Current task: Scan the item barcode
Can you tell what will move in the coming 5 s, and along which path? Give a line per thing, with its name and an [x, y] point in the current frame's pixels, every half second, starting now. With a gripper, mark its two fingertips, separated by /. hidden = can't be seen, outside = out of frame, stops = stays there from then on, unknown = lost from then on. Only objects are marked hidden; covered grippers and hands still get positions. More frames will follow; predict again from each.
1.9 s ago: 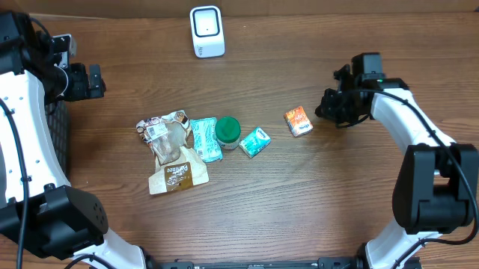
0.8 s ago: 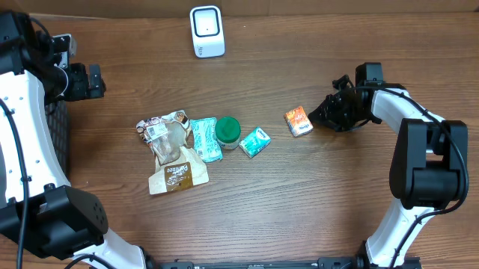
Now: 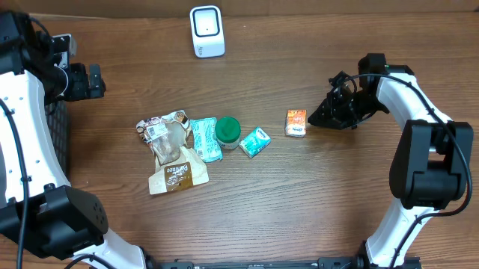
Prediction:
orange tissue pack: [296, 123] [296, 123] [296, 123] [296, 123] [294, 124] [294, 129] [295, 110] [294, 84] [274, 69] [265, 61] [263, 70]
robot's right gripper: [310, 121]/[313, 123] [309, 124]/[314, 127] [305, 116]/[311, 118] [300, 127]/[307, 130] [298, 127]/[305, 130] [295, 132]/[295, 132] [301, 116]/[301, 116] [295, 97]/[295, 97] [277, 79]/[277, 79] [268, 71]/[268, 71] [267, 83]/[267, 83]

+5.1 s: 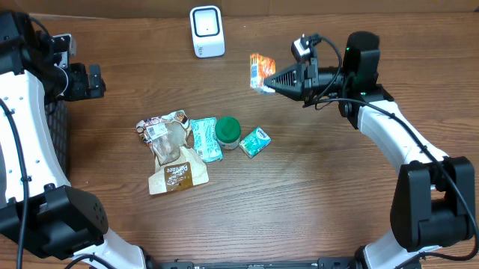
orange tissue pack: [263, 73] [281, 87] [268, 2] hidden hidden hidden hidden [249, 23] [302, 70] [354, 117] hidden
robot's right gripper: [266, 87]/[266, 87] [283, 94]/[283, 94] [273, 6]/[273, 6] outside [210, 20]/[211, 20] [209, 22]/[209, 22] [215, 13]/[215, 13] [287, 51]/[288, 51] [332, 90]/[332, 90] [352, 117]/[358, 123] [340, 107]/[353, 117]

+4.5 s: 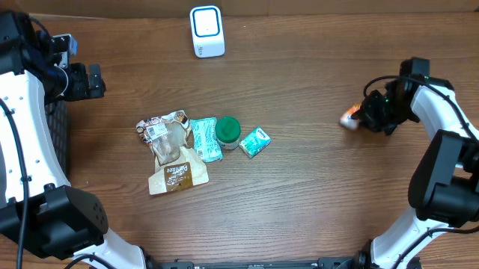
small teal tissue pack: [255, 142] [255, 142] [255, 142] [255, 142] hidden hidden hidden hidden [264, 137] stops
robot's right gripper: [352, 117]/[358, 123] [340, 107]/[353, 117] [280, 119]/[294, 123] [257, 146]/[261, 147] [240, 156]/[242, 156] [249, 158]/[251, 158] [285, 126]/[288, 128] [267, 105]/[270, 106] [254, 122]/[258, 123] [265, 125]/[270, 125] [283, 160]/[283, 160]

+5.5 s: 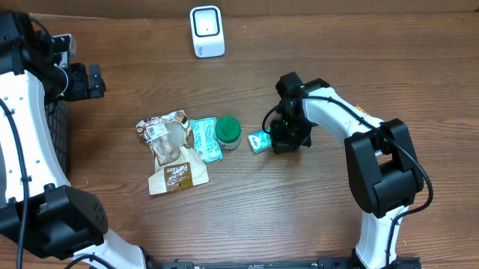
small teal tissue pack: [263, 140] [260, 136] [258, 134] [258, 135] [257, 136] [257, 135] [259, 118] [253, 86] [259, 78] [262, 75] [250, 81]
robot's right gripper: [277, 151]/[277, 151] [274, 112]/[276, 113] [265, 134]/[277, 139] [264, 138]/[275, 142] [259, 144]/[267, 147] [260, 145]/[260, 145] [267, 122]/[267, 122] [257, 100]/[257, 100] [265, 92]/[265, 92] [268, 90]/[268, 90] [260, 94]/[260, 94]

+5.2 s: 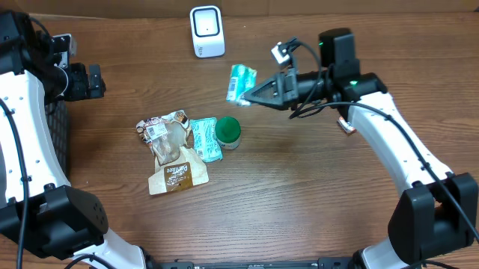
small teal tissue pack: [241, 84] hidden hidden hidden [214, 9] [230, 11] [252, 12] [286, 24] [336, 76] [342, 104] [343, 103]
robot's right gripper: [247, 99]/[247, 99] [248, 56]/[248, 56] outside [206, 6]/[206, 6] [222, 10]/[222, 10] [219, 19]/[219, 18] [215, 11]/[215, 11] [313, 42]/[313, 42] [339, 94]/[340, 94] [334, 104]/[351, 112] [288, 79]/[318, 82]

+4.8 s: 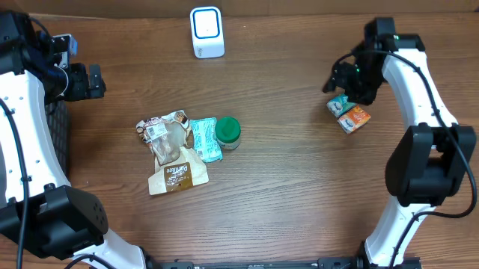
jar with green lid: [228, 132] [228, 132] [228, 132] [229, 133] [235, 134] [246, 133] [249, 132] [249, 132] [247, 131] [243, 126] [245, 128]
robot's right gripper: [324, 91]/[346, 100] [229, 101]/[259, 88] [210, 124]/[240, 107] [216, 129]/[237, 120] [222, 133]/[241, 124] [233, 135]/[241, 114] [227, 126]/[253, 108] [235, 133]/[260, 127] [237, 134]/[258, 126] [239, 132]/[247, 109] [237, 136]/[244, 109]

